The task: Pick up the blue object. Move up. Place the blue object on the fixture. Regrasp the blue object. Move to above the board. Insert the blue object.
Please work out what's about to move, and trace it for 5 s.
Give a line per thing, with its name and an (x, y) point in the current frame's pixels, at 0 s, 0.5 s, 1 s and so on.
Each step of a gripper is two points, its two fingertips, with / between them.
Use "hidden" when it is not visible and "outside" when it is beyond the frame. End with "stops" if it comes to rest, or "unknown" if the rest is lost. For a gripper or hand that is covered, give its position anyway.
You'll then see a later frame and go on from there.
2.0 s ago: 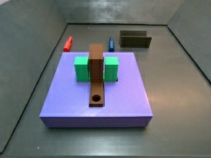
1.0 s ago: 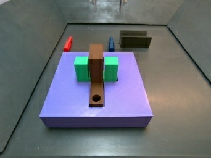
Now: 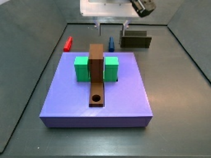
blue hexagonal peg: (111, 45) (111, 45) (111, 45) (111, 45) (111, 45) (112, 45) (112, 45) (112, 45) (116, 40) (121, 31) (134, 28)
gripper: (122, 35)/(100, 35) (120, 40)/(98, 39) (123, 46)/(102, 45) (122, 48)/(102, 47) (121, 50)/(102, 49) (116, 50)/(107, 49) (116, 49)/(107, 49) (116, 51)/(107, 50) (118, 43)/(109, 42) (124, 35)/(114, 35) (141, 27)/(130, 27)

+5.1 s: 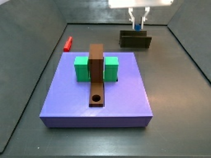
blue hexagonal peg: (137, 27) (146, 32) (142, 29) (140, 30) (138, 32) stops
gripper: (143, 28)/(132, 28) (152, 32)/(142, 33) (149, 30)/(139, 30) (146, 30)/(136, 29) (144, 32)/(135, 31) (144, 34)/(134, 33) (150, 34)/(128, 33) (160, 19)/(137, 20) (167, 21)/(142, 21) (166, 21)/(142, 20) (161, 18)/(138, 19)

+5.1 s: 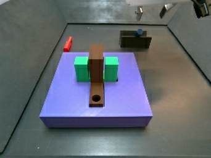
blue hexagonal peg: (138, 33) (138, 33) (138, 33) (138, 33) (138, 33) hidden hidden (138, 33) (141, 30) (144, 21) hidden
gripper: (161, 17)/(138, 19) (158, 10)/(136, 15) (158, 14)/(135, 16) (155, 26)/(133, 25) (150, 33)/(130, 33) (144, 35)/(131, 35) (144, 35)/(135, 35) (145, 35)/(136, 34) (146, 35)/(137, 35) (153, 7)/(143, 7) outside

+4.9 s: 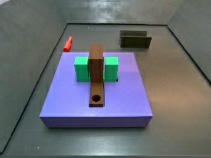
blue hexagonal peg: hidden hidden hidden hidden (100, 2) (99, 6) (93, 32) (93, 58) (97, 76) (100, 79) (98, 80)
gripper: outside outside outside outside outside outside (107, 22)/(80, 20) (102, 55)/(78, 54) (108, 75)/(86, 74) (109, 77)/(89, 75) (107, 79)/(86, 76)

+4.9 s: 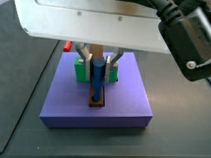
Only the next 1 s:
blue hexagonal peg: (98, 79) (98, 82) (98, 88)
gripper: (108, 78)/(87, 76) (107, 81)/(87, 78) (106, 89)/(88, 86)

